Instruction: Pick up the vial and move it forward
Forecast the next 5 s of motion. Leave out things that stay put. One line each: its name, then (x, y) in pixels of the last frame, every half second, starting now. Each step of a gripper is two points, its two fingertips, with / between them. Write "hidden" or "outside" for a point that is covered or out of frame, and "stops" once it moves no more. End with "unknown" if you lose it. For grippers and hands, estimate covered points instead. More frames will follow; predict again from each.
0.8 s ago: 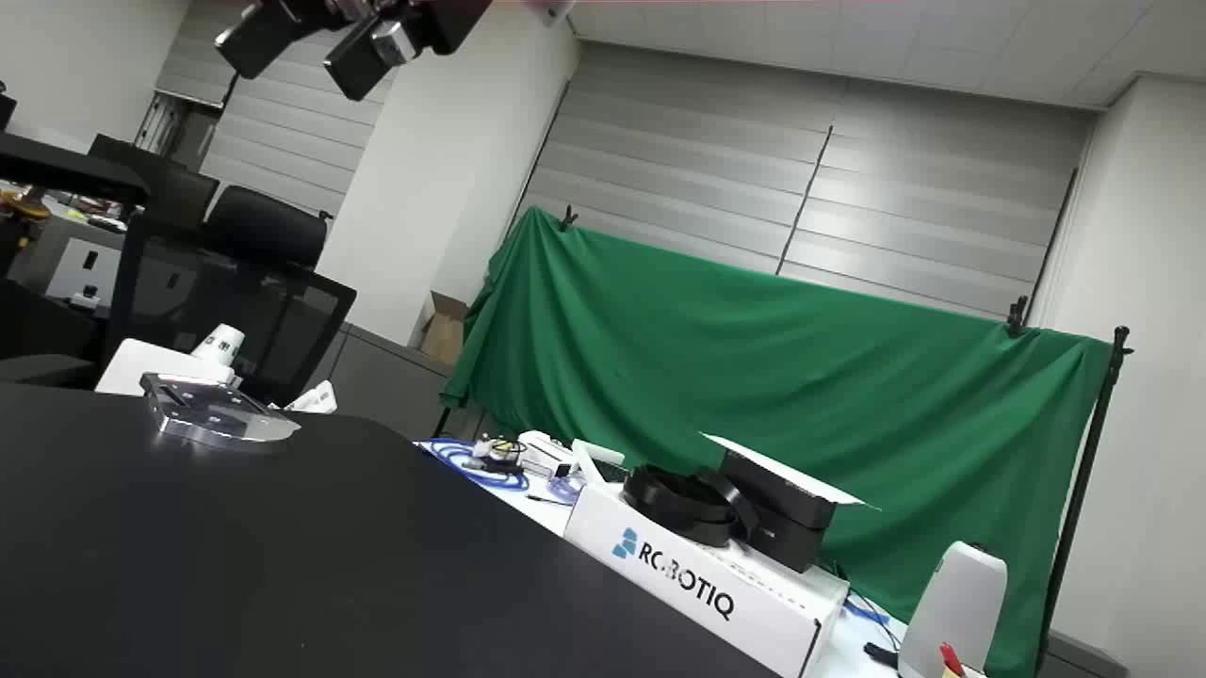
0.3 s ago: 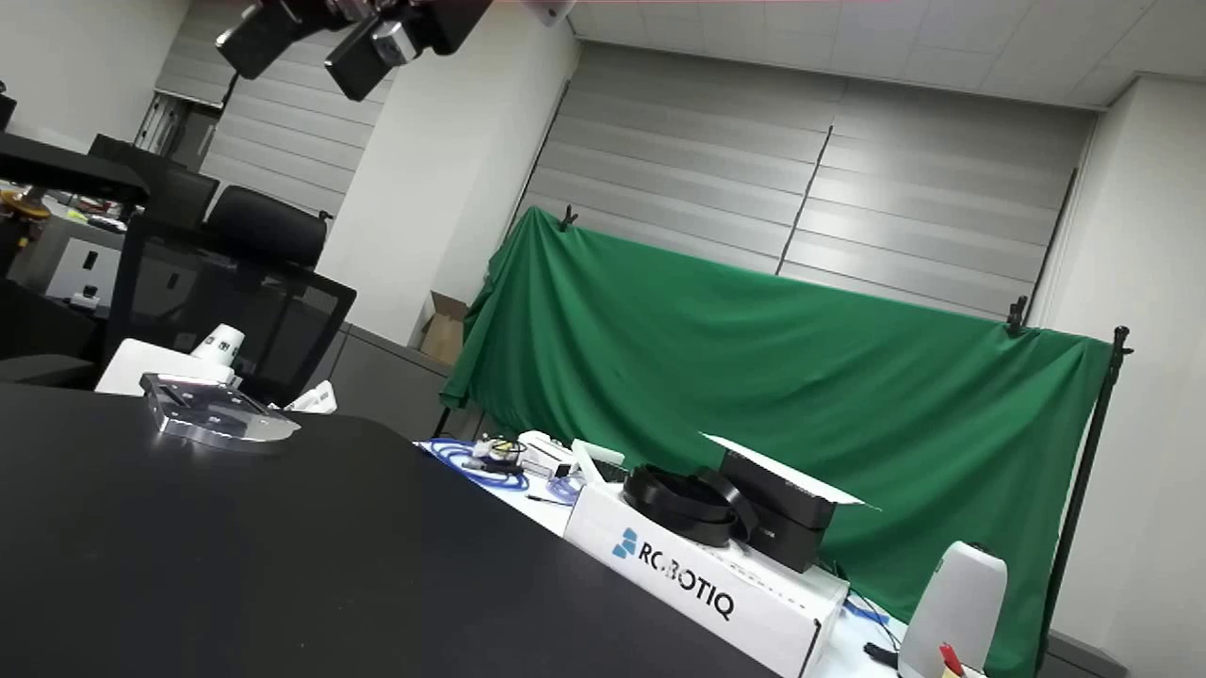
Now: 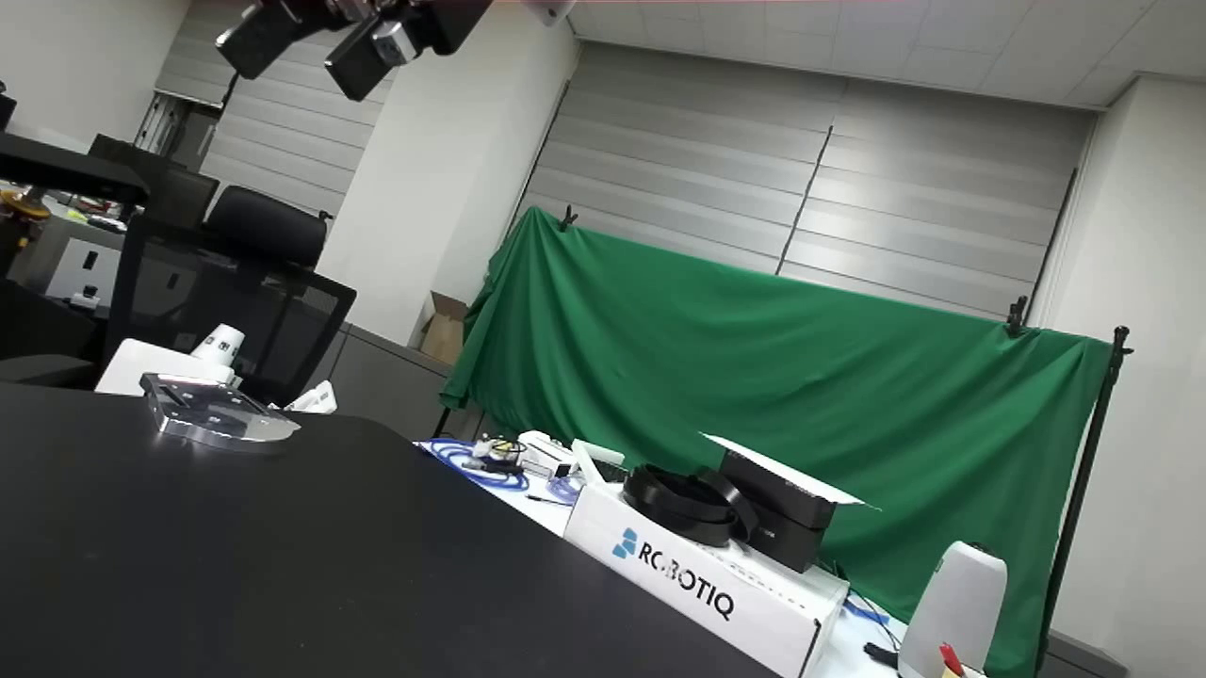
gripper: (341, 85)/(242, 66) (349, 90)/(248, 71) (554, 198)/(430, 177) (733, 353)/(581, 315) (742, 435)/(586, 384) (736, 436)/(582, 387) (651, 519)/(508, 457) (602, 666)/(453, 579) outside/(420, 669) outside outside

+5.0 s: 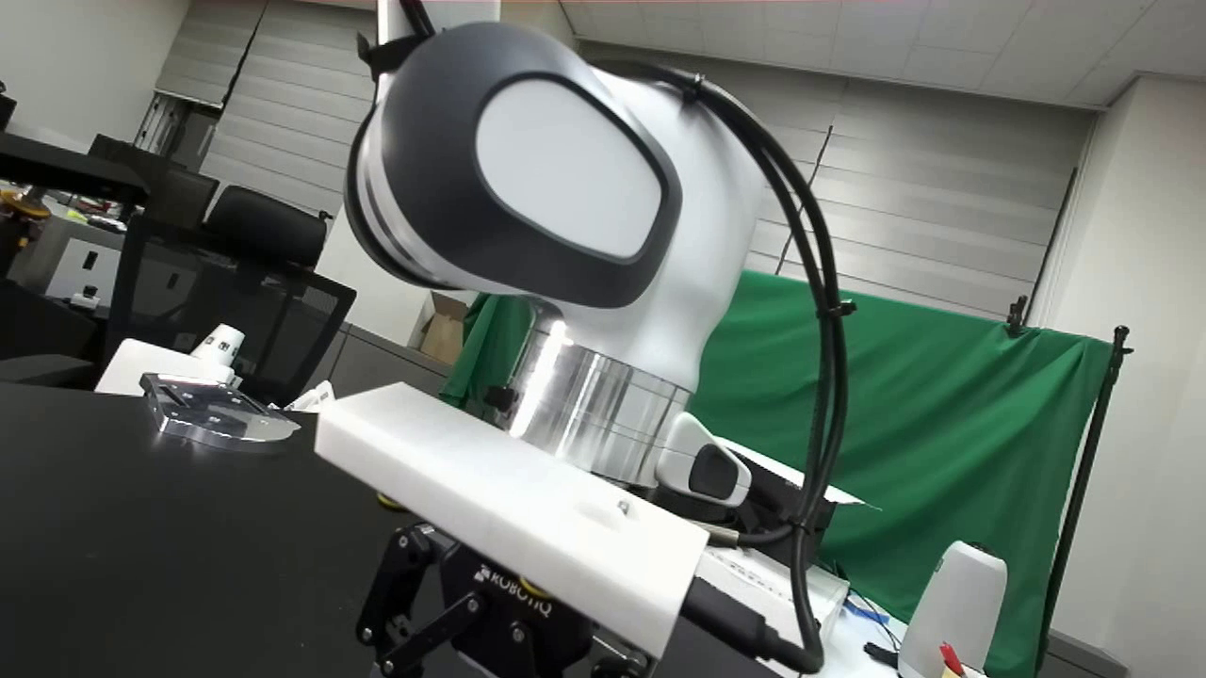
white pill bottle: hidden hidden (507, 676) (534, 616) (562, 554) (565, 546) (582, 543) (604, 545) (611, 559) (602, 600) (596, 613)
gripper: outside outside outside (584, 545)/(537, 525) (602, 511)/(561, 495) (602, 513)/(560, 497) (609, 513)/(568, 498) (637, 518)/(601, 504) (637, 537)/(604, 524) (633, 569)/(599, 555) (631, 584)/(594, 568)

